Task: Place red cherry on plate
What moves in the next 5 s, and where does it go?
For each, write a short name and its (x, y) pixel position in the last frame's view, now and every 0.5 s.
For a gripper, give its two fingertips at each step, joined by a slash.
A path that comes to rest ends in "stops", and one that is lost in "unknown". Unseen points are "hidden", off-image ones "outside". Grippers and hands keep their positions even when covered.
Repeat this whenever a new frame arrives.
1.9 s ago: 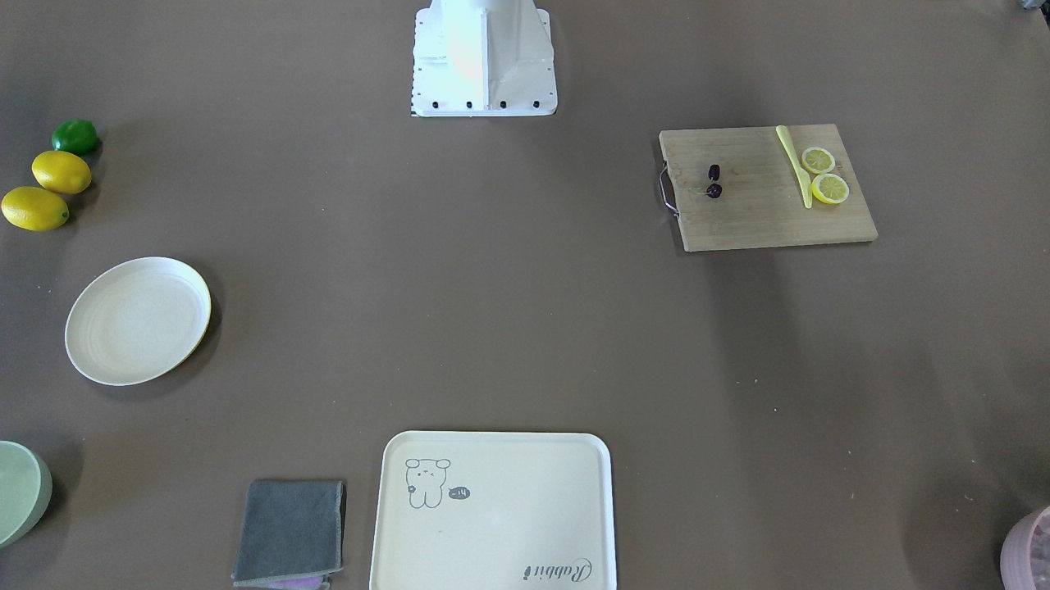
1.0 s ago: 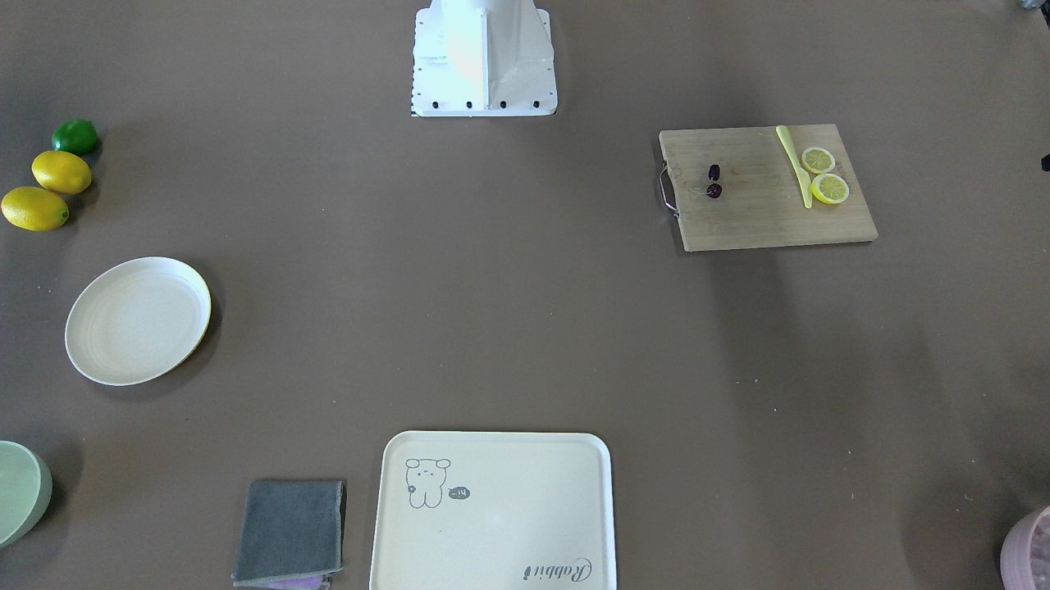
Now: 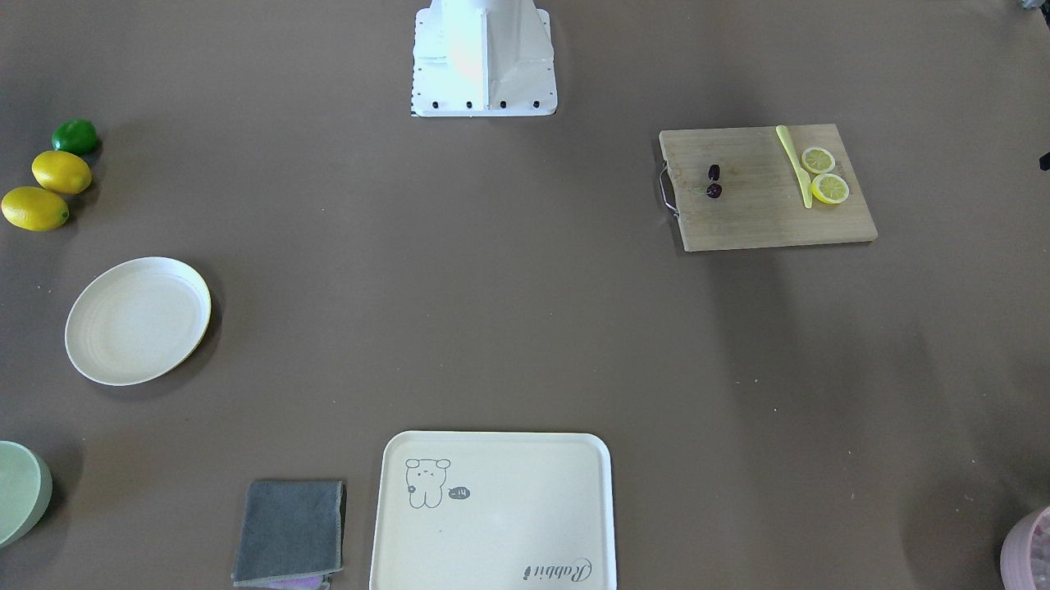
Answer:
round white plate: (138, 321) (138, 321) (138, 321) (138, 321) (138, 321) (138, 321) (138, 321) (136, 321) (142, 319) (249, 291) (356, 264)
robot's left gripper: outside/(1040, 167) outside/(1027, 166) outside/(1027, 164) outside/(1021, 151) outside/(1015, 148) outside/(1015, 151) outside/(1017, 154) outside/(1017, 154) outside/(1017, 153) (1039, 180)/(984, 165) (910, 203)/(857, 199)
robot's right gripper: outside outside outside outside (24, 253)/outside (76, 301)/(32, 309) (92, 309)/(57, 314) (89, 316)/(54, 320) (80, 324)/(70, 325) (116, 321)/(113, 322) (272, 270)/(270, 270)

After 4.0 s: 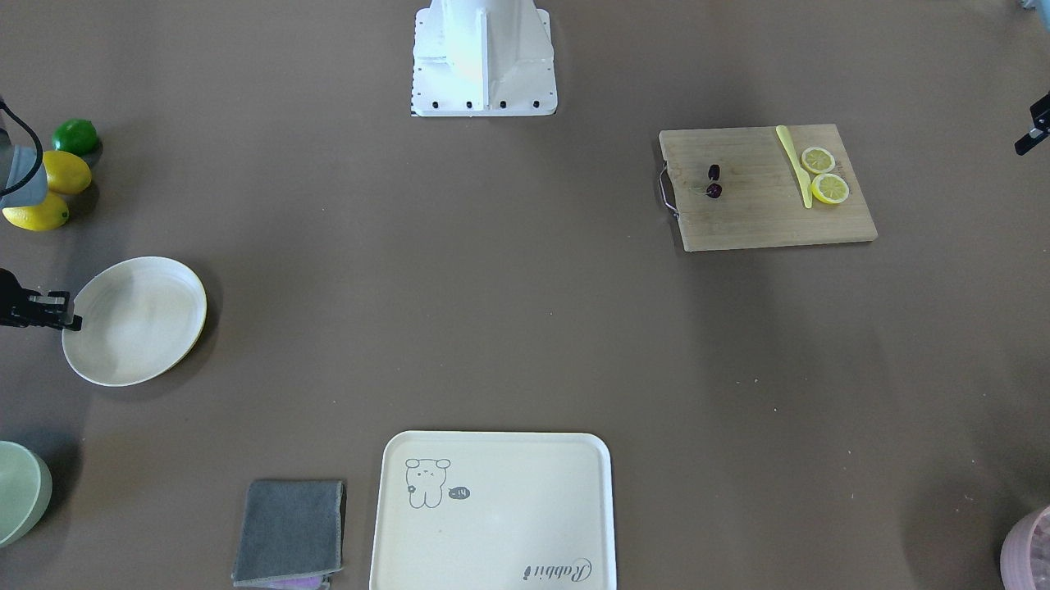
round white plate: (135, 321) (241, 293) (348, 266) (455, 238) (475, 223) (492, 210) stops
dark red cherry pair: (714, 182) (714, 182) (714, 182) (714, 182) (714, 182) (714, 182) (714, 183) (715, 183) (692, 184) (625, 184) (558, 185)
robot's left gripper: outside/(1017, 153) (1045, 179)/(990, 163) (920, 202)/(867, 197) (792, 191)/(742, 191) (736, 185)/(692, 187) (732, 189)/(692, 190) (730, 194)/(693, 194) (722, 197)/(704, 198) (706, 191)/(698, 191) (603, 193)/(595, 192) (541, 194)/(535, 194)
robot's right gripper: (80, 323)/(68, 325) (110, 323)/(107, 323) (260, 274)/(257, 274) (394, 228)/(392, 228) (427, 210)/(425, 210) (436, 200)/(434, 200) (437, 198)/(435, 198) (440, 204)/(418, 204) (393, 220)/(343, 218) (265, 251)/(212, 254) (179, 255)/(123, 262)

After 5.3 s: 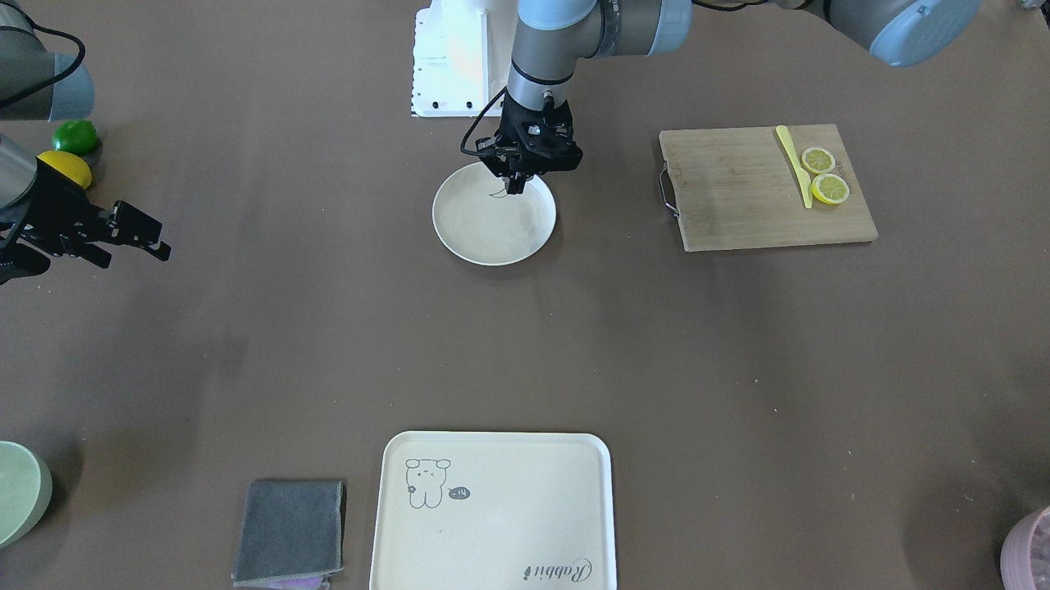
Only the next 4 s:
dark red cherry pair: (514, 185) (514, 197) (515, 209) stops
robot's left gripper: (514, 194)/(508, 194) (537, 190)/(493, 191) (690, 188)/(629, 186) (912, 188)/(841, 174) outside/(1025, 179) outside/(1033, 161) outside/(1043, 155) outside outside
robot's right gripper: (167, 255)/(111, 262) (141, 253)/(84, 260) (54, 249)/outside outside outside outside outside outside outside

